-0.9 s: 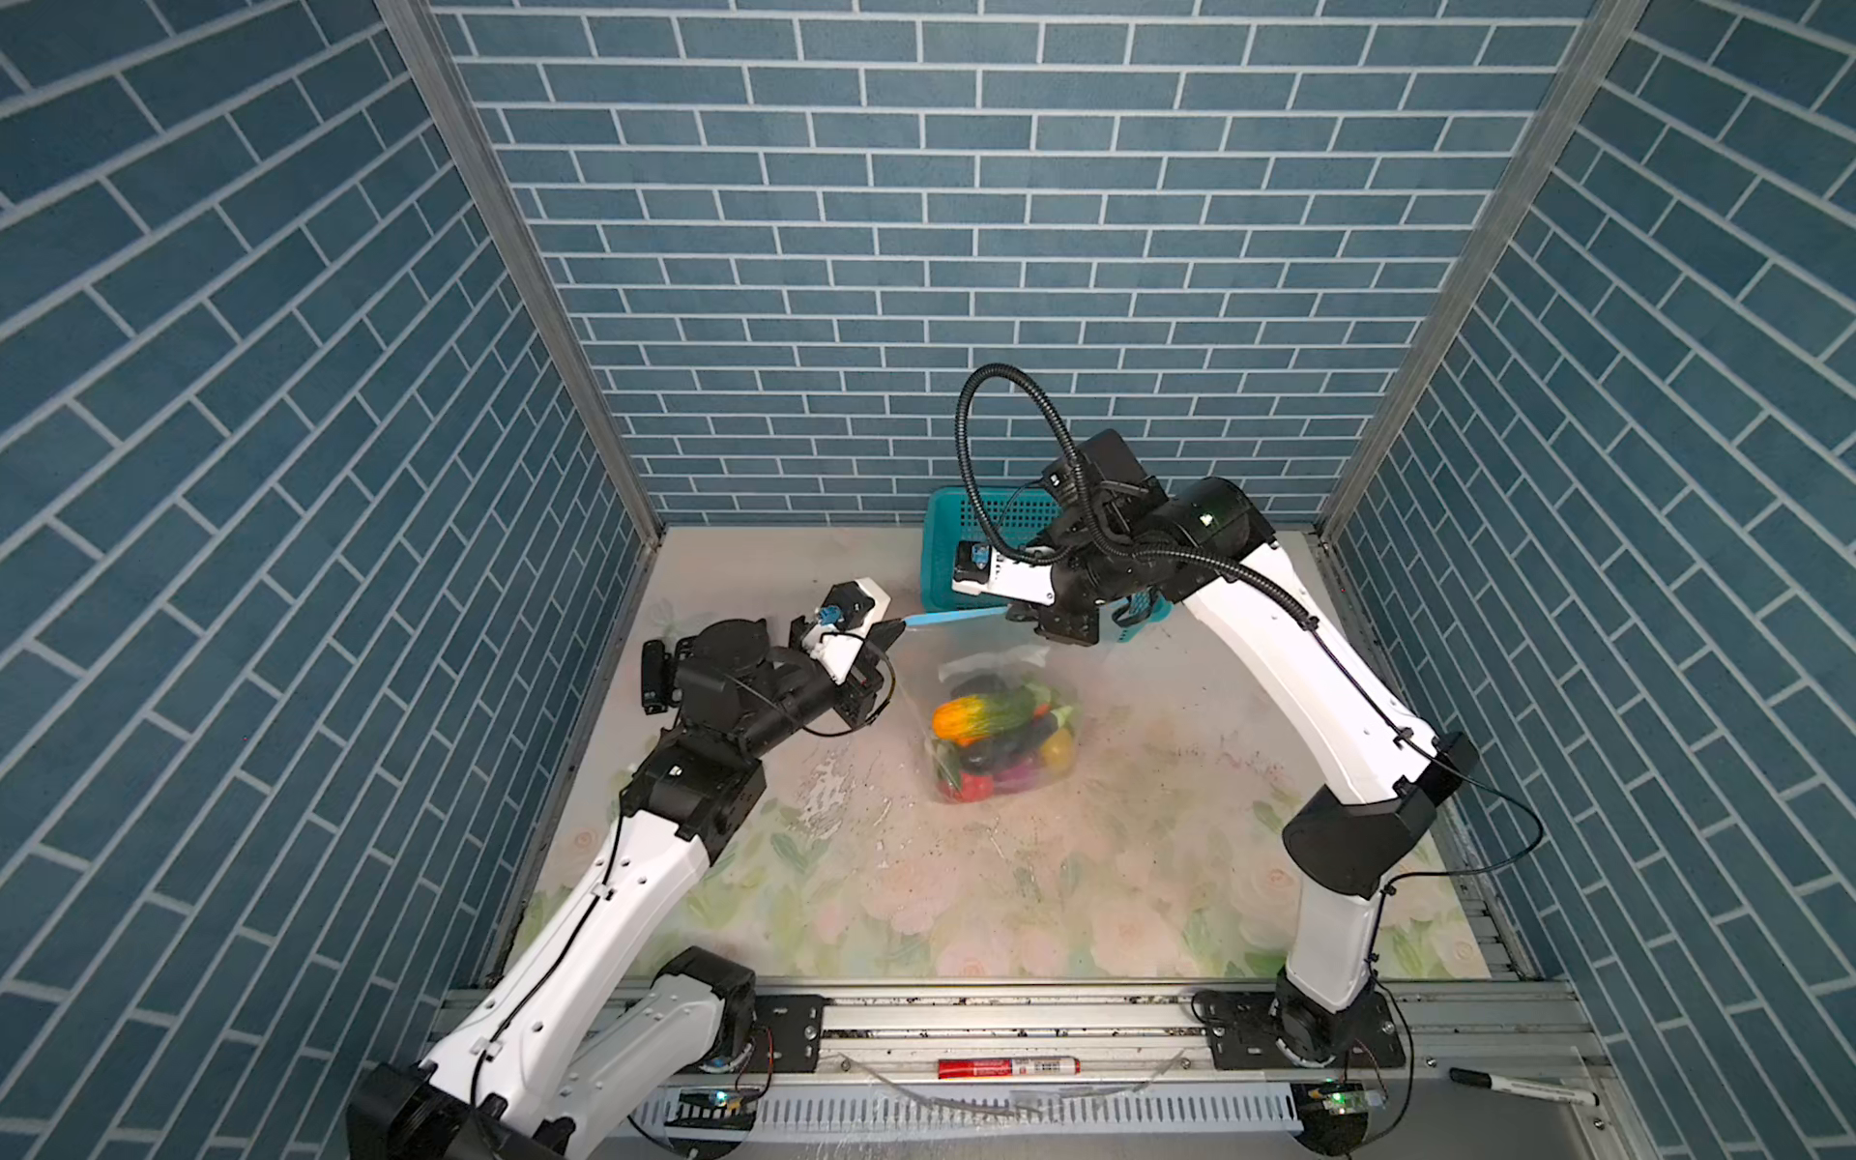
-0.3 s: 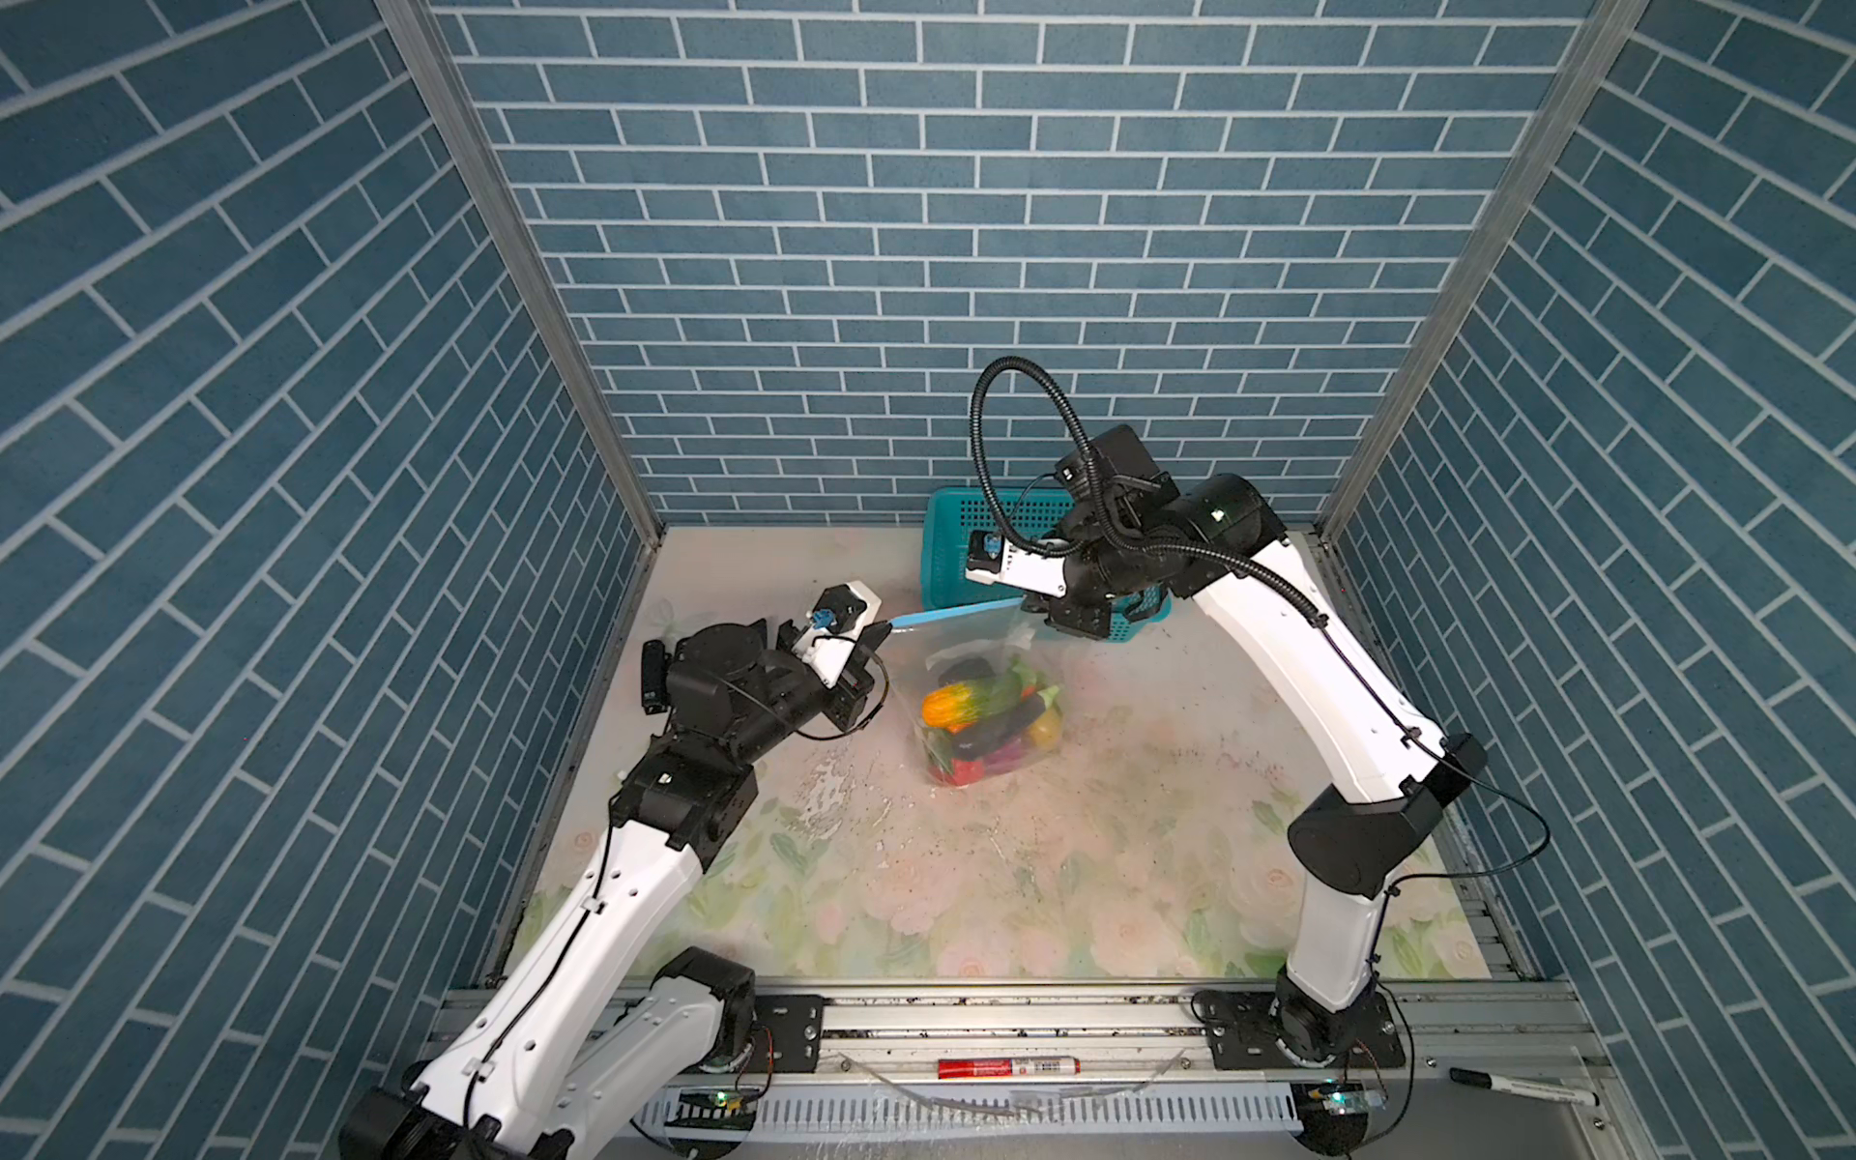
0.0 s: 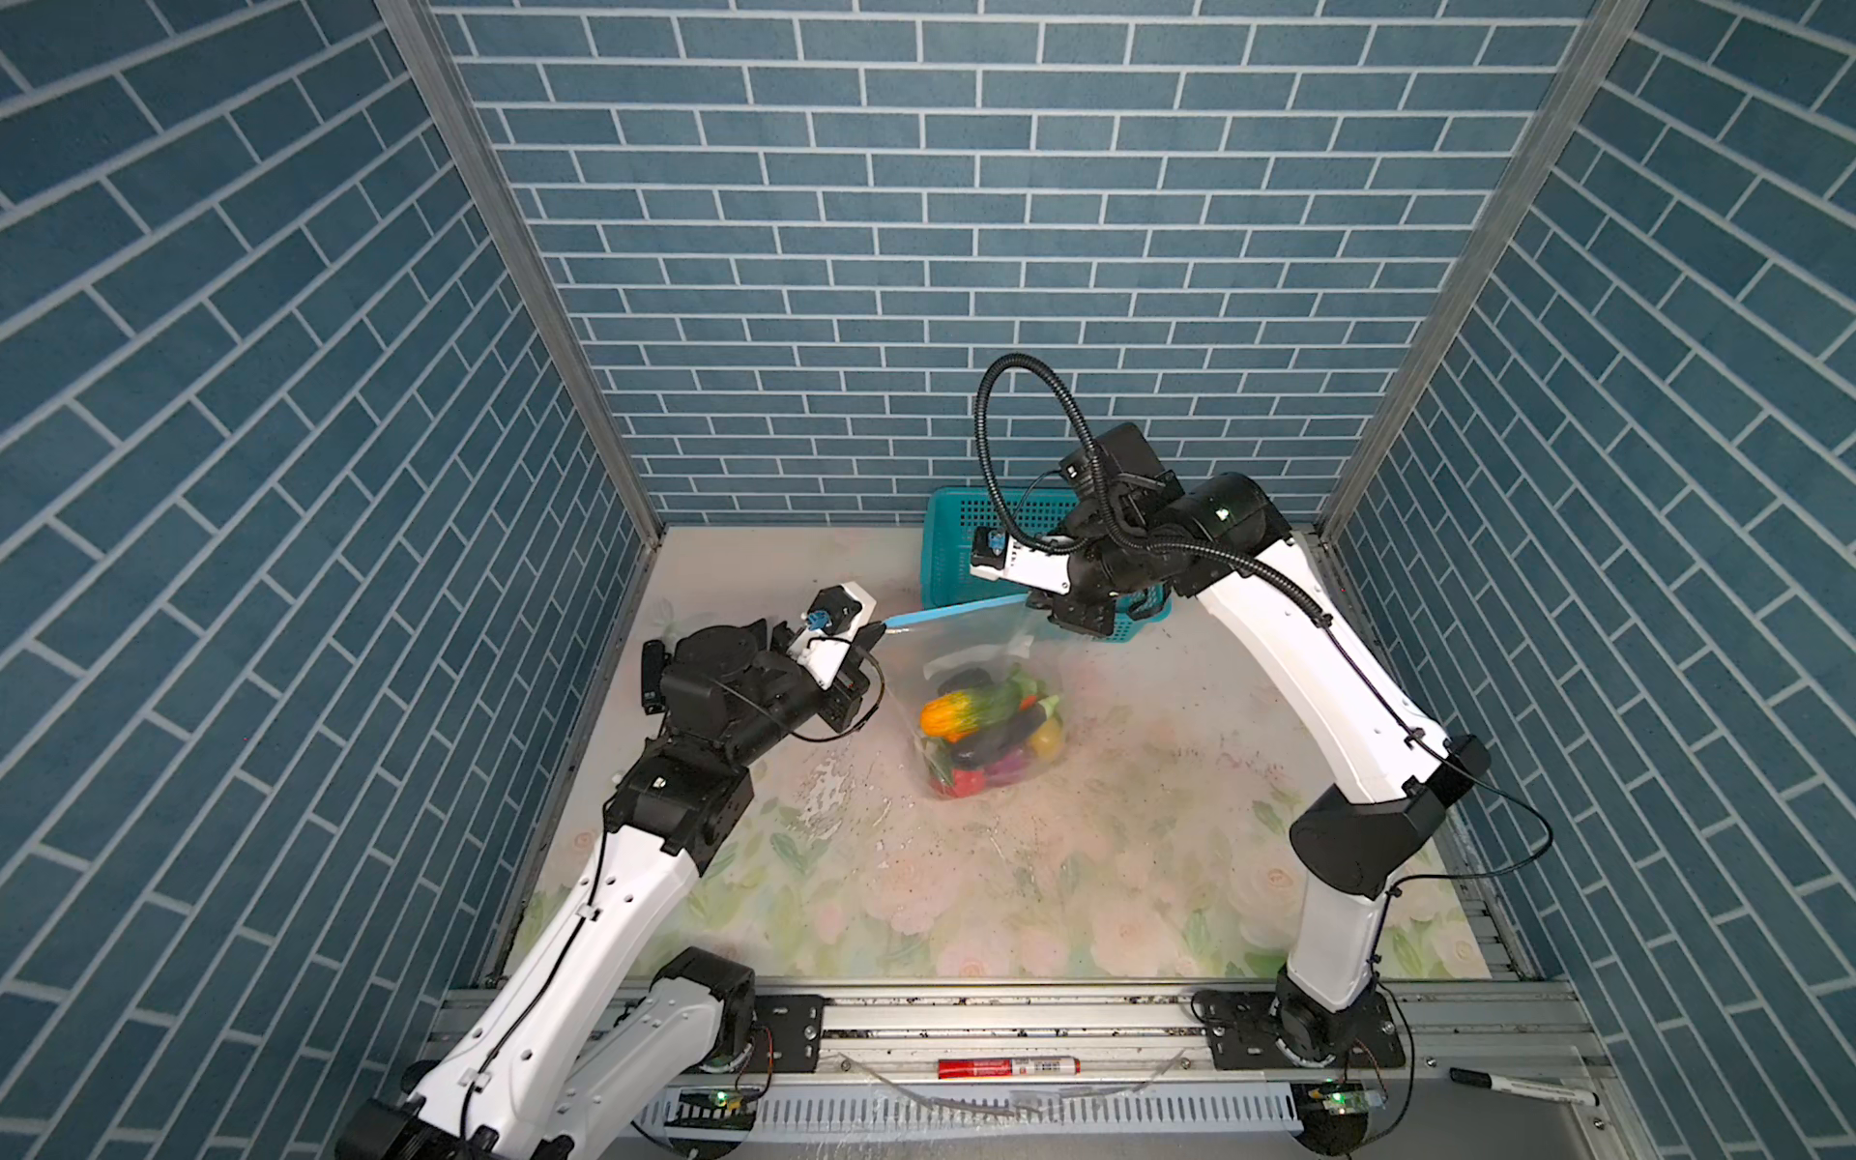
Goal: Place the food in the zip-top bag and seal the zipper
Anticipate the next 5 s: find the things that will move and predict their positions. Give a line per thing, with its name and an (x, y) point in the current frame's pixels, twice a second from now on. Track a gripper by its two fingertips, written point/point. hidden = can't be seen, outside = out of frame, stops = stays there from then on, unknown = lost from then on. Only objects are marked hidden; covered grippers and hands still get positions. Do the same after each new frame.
right gripper: (1030, 594)/(1030, 603) (1039, 587)/(1039, 595) (1052, 580)/(1052, 589) (1063, 575)/(1063, 583) (1070, 574)/(1070, 583) (1086, 596)/(1086, 605) (1058, 622)/(1055, 633) (1020, 618)/(1017, 629) (989, 611)/(986, 622) (984, 607)/(982, 619) (1007, 602)/(1008, 614)

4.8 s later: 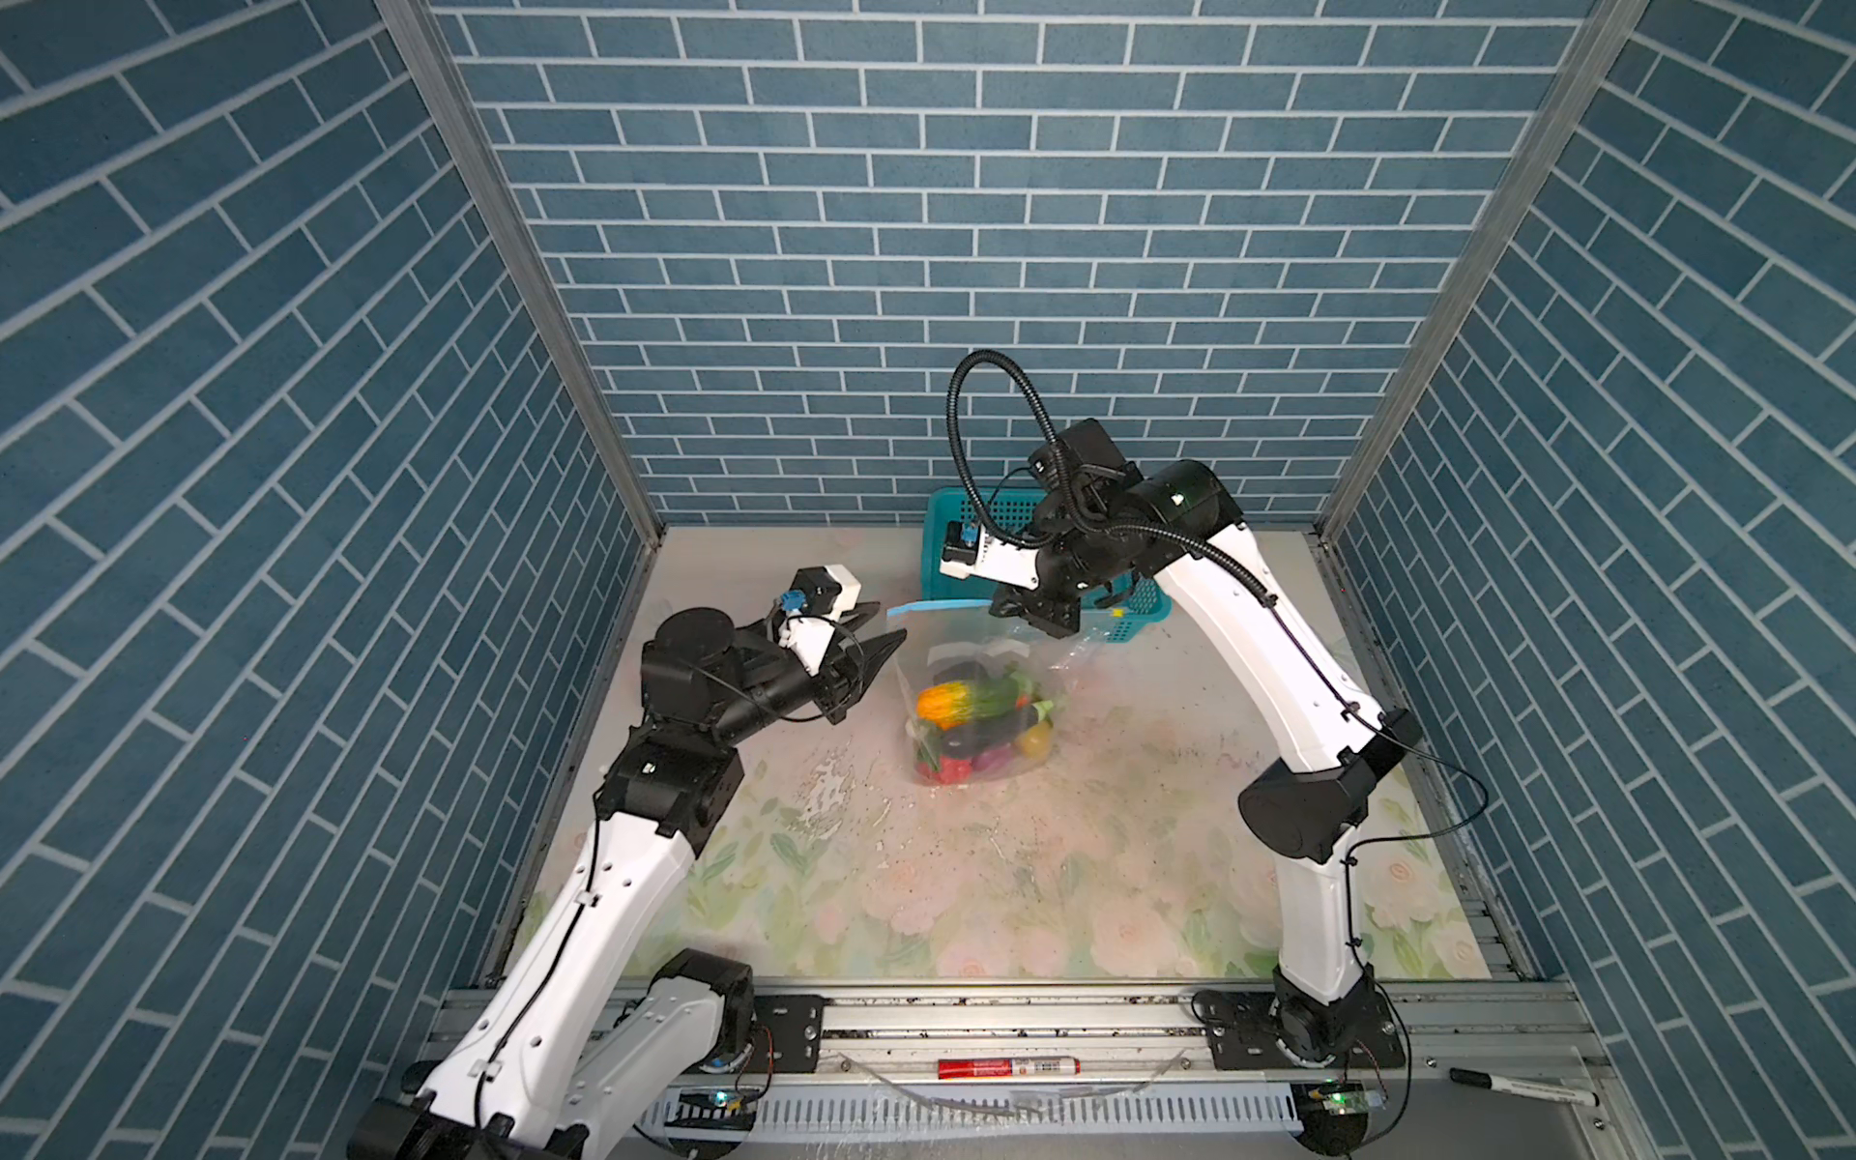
clear zip-top bag of toy vegetables: (983, 687) (1029, 685) (1043, 720) (960, 741) (817, 762) (901, 771) (982, 779) (1004, 785) stops
left gripper: (882, 603)/(905, 632) (854, 620)/(916, 665) (807, 621)/(884, 648) (782, 626)/(855, 649) (726, 618)/(791, 634) (747, 620)/(802, 642) (762, 621)/(815, 647) (771, 637)/(828, 663) (773, 655)/(829, 677) (761, 668)/(812, 681) (750, 682)/(795, 686)
right gripper: (992, 603)/(992, 615) (1038, 600)/(1041, 612) (1063, 633)/(1063, 647) (923, 646)/(923, 658) (853, 678)/(853, 690) (983, 720)/(983, 730) (1087, 755)/(1087, 762) (1106, 750)/(1114, 762) (1128, 735)/(1146, 749) (1172, 715)/(1199, 721) (1215, 695)/(1252, 693)

